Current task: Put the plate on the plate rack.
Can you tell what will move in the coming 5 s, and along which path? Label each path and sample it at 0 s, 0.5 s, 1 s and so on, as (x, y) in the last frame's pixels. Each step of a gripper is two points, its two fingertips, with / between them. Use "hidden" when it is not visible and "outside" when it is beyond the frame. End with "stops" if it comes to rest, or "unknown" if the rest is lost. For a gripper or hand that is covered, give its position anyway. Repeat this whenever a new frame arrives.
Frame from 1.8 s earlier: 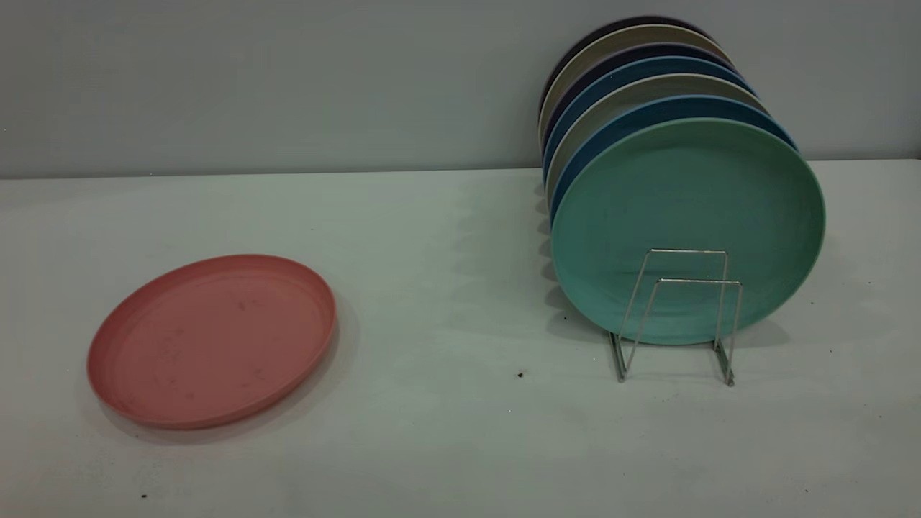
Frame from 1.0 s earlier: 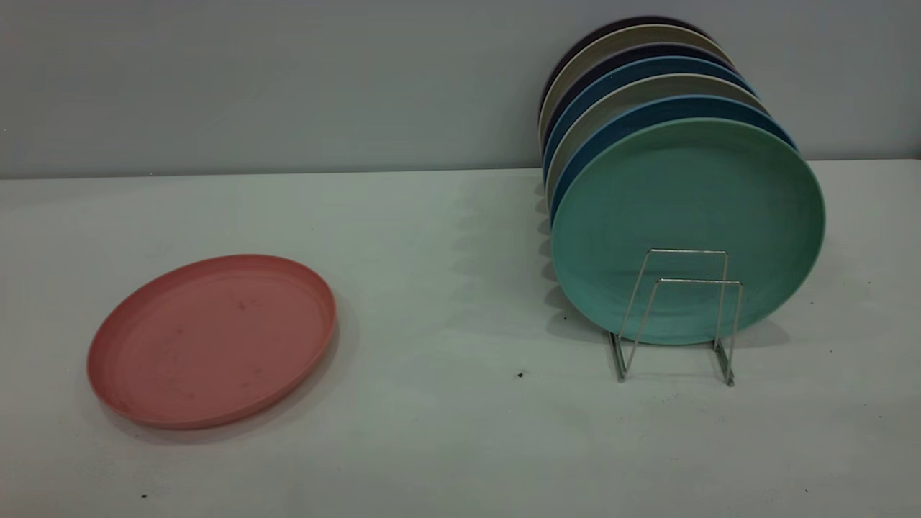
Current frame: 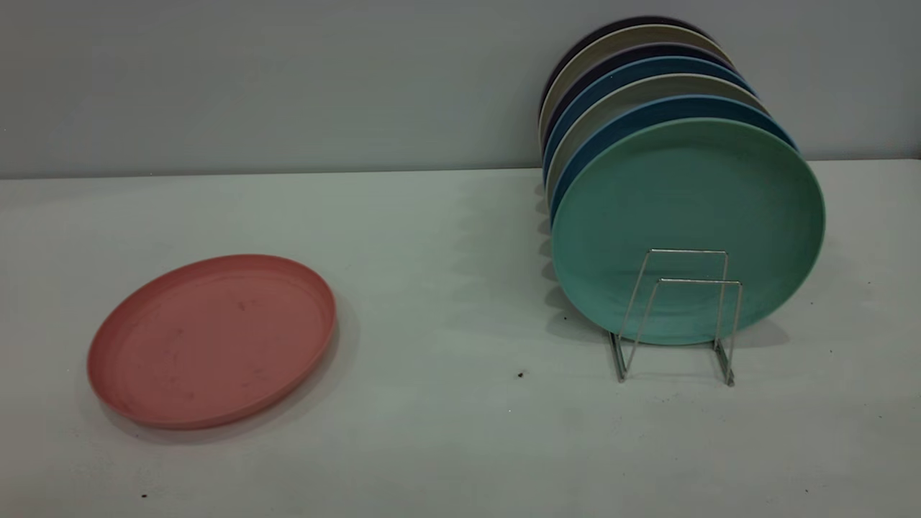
pink plate: (213, 341) (213, 341) (213, 341) (213, 341) (213, 341) (213, 341) (212, 342) (214, 342) (235, 328) (270, 301) (314, 289)
robot's left gripper: outside outside outside outside/(31, 278) (32, 307)/(84, 311) (74, 325)/(116, 327) (106, 343)/(139, 344) (121, 330)/(132, 331) (169, 252)/(171, 253) (233, 191)/(234, 191) (276, 141)/(277, 142)
robot's right gripper: outside outside outside (920, 120)/outside (829, 144)/(881, 143) (825, 128)/(877, 127) (825, 123)/(877, 122) (824, 123)/(874, 123) (798, 115)/(837, 111) (708, 141)/(744, 137) (592, 223)/(629, 208)

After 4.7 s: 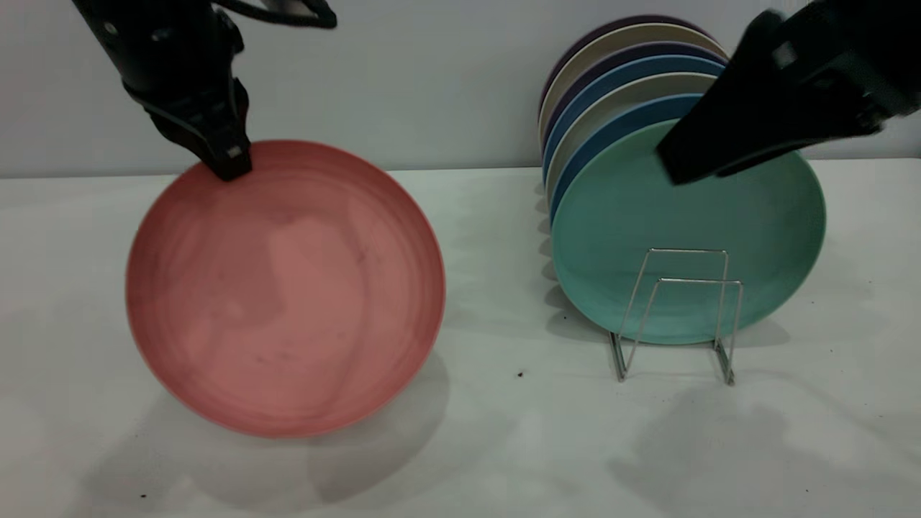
pink plate: (285, 289) (337, 289) (389, 288) (432, 304) (514, 323) (603, 284) (663, 232) (723, 180) (734, 114) (723, 138) (712, 162)
robot's left gripper: (236, 168)/(237, 169) (316, 122)/(317, 123) (352, 122)/(352, 123) (355, 132)/(356, 135) (259, 107)/(288, 159) (64, 75)/(119, 98) (99, 174)/(139, 186) (109, 199)/(149, 211) stops
robot's right gripper: (669, 165)/(705, 161) (552, 240)/(591, 222) (509, 222)/(550, 213) (527, 253)/(533, 251) (589, 275)/(593, 271) (701, 206)/(705, 200) (796, 114)/(799, 106) (770, 90)/(771, 80) (772, 21)/(773, 10) (761, 16)/(763, 5) (748, 46)/(750, 36)

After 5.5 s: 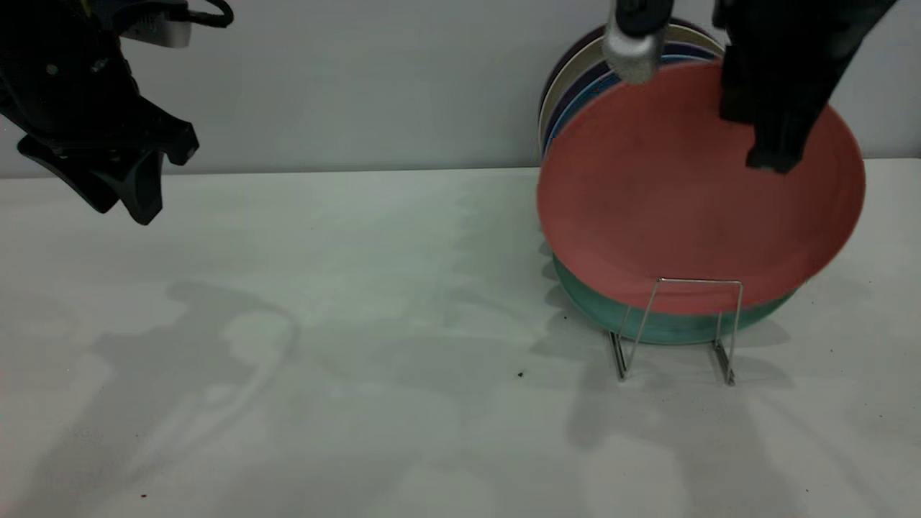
pink plate: (701, 187) (684, 240) (694, 268) stops
robot's left gripper: (110, 199)/(149, 210) (110, 199)/(149, 210) (110, 199)/(149, 210) (110, 199)/(149, 210) (79, 131)/(121, 142) outside outside outside outside outside outside
robot's right gripper: (739, 105)/(741, 96) (720, 169)/(721, 160) (714, 214)/(723, 170) (730, 114)/(757, 55) outside outside outside outside outside outside outside

